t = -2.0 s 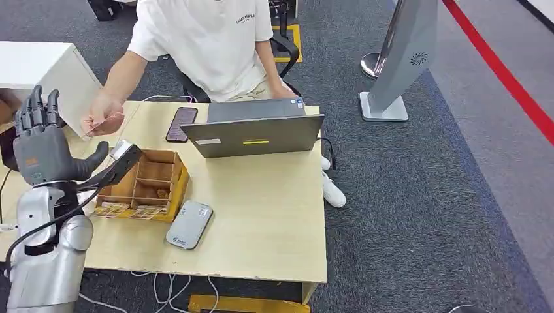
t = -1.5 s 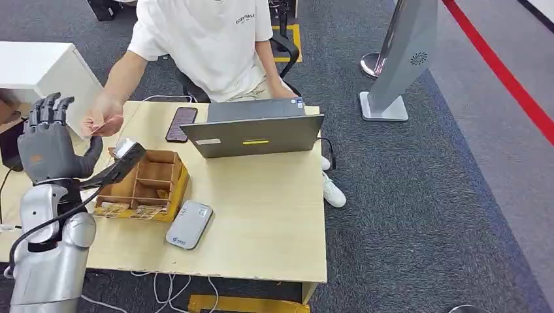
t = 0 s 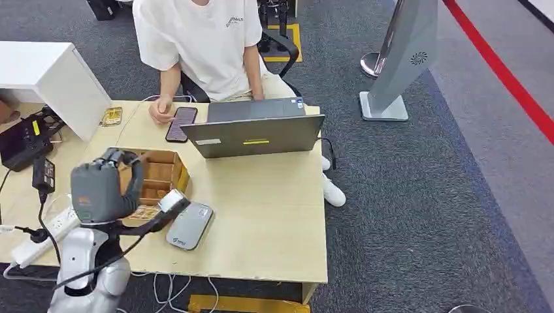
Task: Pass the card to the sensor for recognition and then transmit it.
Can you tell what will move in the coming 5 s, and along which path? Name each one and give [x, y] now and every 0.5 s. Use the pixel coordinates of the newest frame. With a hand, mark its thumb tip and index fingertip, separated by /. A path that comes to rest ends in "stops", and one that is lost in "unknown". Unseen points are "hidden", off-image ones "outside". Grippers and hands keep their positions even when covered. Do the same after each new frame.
white printed card: [138, 158] [153, 169] [168, 179] [183, 189] [173, 161] [162, 133] [152, 105] [161, 112] [169, 120] [168, 120] [166, 117]
robot hand: [138, 163]/[132, 156] [152, 173]/[147, 166] [166, 184]/[161, 176] [180, 195]/[175, 186] [169, 175]/[151, 149] [157, 155]/[126, 113] [145, 135]/[102, 76] [152, 179]/[117, 126] [158, 223]/[133, 176] [153, 234]/[135, 187] [137, 228]/[127, 181]
human hand on the left: [163, 111]/[169, 119] [163, 111]/[169, 120] [163, 112]/[170, 120] [164, 112]/[171, 121] [157, 112]/[161, 120] [150, 111]/[151, 119] [143, 111]/[142, 118] [151, 112]/[150, 120] [160, 114]/[159, 121] stops

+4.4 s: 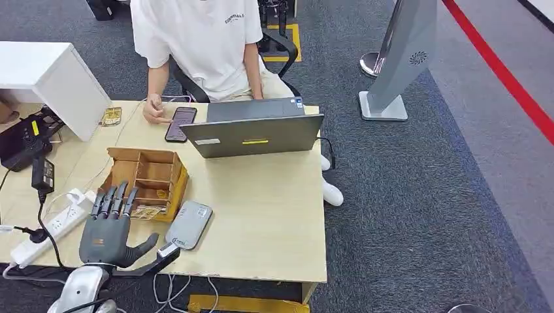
yellow wooden organizer box: [143, 185] [143, 185] [143, 185] [143, 185] [135, 193] [132, 195] [132, 195] [132, 195] [132, 195] [132, 195] [139, 189]
white printed card: [168, 120] [166, 117] [166, 117] [170, 119] [171, 120] [170, 122] [170, 121] [170, 121] [151, 115] [135, 133] [143, 140]
yellow patterned card: [148, 212] [148, 212] [148, 212] [149, 210] [153, 207] [152, 224] [158, 270] hidden hidden hidden hidden
robot hand: [156, 235]/[137, 188] [140, 229]/[129, 182] [142, 223]/[131, 177] [143, 216]/[139, 198] [147, 210]/[140, 203] [154, 189]/[146, 185] [166, 179]/[157, 173] [176, 194]/[162, 175] [170, 225]/[148, 185] [135, 245]/[108, 197] [104, 257]/[75, 212]
human hand on the left: [160, 112]/[159, 120] [159, 112]/[158, 119] [159, 112]/[158, 119] [161, 113]/[160, 120] [161, 113]/[160, 120] [162, 114]/[160, 121] [161, 114]/[160, 121] [161, 114]/[160, 121] [146, 110]/[142, 118] [126, 130]/[115, 145] [130, 137]/[116, 156]

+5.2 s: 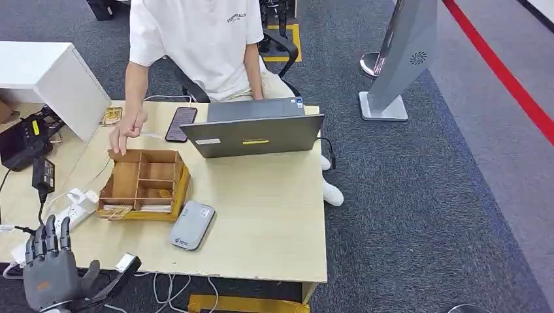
white printed card: [150, 135] [144, 129] [144, 133] [144, 135] [144, 135] [144, 135] [144, 135] [144, 132] [137, 119] [123, 95] [185, 101]
yellow patterned card: [114, 212] [114, 213] [114, 216] [114, 216] [115, 216] [118, 215] [120, 212] [129, 193] [125, 153] [106, 106] [113, 153]
robot hand: [95, 262]/[67, 219] [102, 250]/[73, 208] [113, 232]/[82, 188] [119, 225]/[87, 183] [121, 225]/[98, 191] [117, 220]/[111, 208] [117, 215]/[113, 206] [124, 199]/[121, 190] [116, 164]/[114, 155] [97, 119]/[91, 102] [92, 124]/[67, 80]
human hand on the left: [138, 131]/[124, 151] [138, 131]/[123, 150] [139, 135]/[124, 153] [139, 136]/[124, 154] [138, 136]/[124, 154] [138, 136]/[123, 154] [138, 136]/[124, 154] [138, 133]/[123, 153] [126, 124]/[116, 137] [101, 97]/[101, 110] [94, 111]/[88, 120]

